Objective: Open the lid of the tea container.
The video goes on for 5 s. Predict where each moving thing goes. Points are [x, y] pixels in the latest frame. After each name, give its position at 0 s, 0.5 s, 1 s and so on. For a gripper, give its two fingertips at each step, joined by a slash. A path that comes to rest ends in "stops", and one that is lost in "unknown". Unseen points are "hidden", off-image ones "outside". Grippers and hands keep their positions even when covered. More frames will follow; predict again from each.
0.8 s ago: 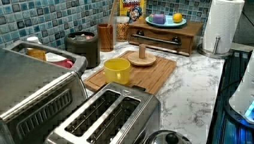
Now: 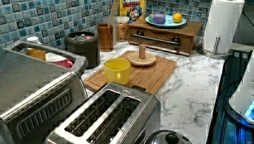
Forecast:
black two-finger gripper: outside [123, 11]/[142, 4] [128, 18]/[147, 14] [133, 27]/[152, 25] [131, 32]/[151, 30] [132, 38]/[152, 36] [134, 46]/[152, 44] [135, 56]/[153, 53] [134, 59]/[152, 58] [134, 59]/[151, 57] [133, 58]/[150, 56]

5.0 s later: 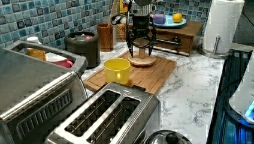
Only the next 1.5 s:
black two-finger gripper: [133, 58]/[150, 56] [136, 58]/[147, 56] [138, 58]/[146, 56] [139, 56]/[147, 55]

